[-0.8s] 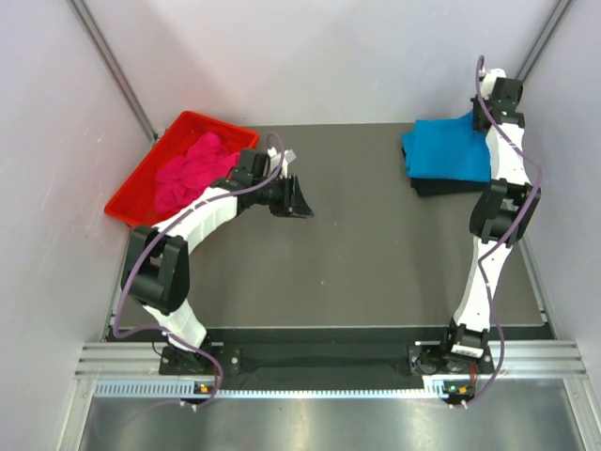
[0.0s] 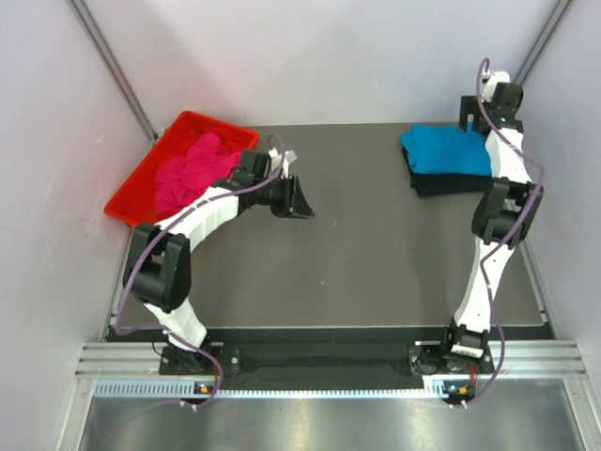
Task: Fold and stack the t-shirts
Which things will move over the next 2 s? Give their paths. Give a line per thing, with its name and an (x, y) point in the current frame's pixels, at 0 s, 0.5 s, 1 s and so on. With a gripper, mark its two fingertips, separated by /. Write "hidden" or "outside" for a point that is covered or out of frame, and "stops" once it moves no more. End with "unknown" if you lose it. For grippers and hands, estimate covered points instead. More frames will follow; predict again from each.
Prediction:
robot's left gripper: (309, 216)/(315, 215) (308, 205)/(314, 204) (308, 205)/(313, 205) (304, 202)/(310, 201) (287, 185)/(298, 186)
robot's right gripper: (461, 123)/(491, 122) (435, 120)/(438, 120) (413, 171)/(416, 172) (410, 151)/(421, 155) (369, 190)/(396, 187)

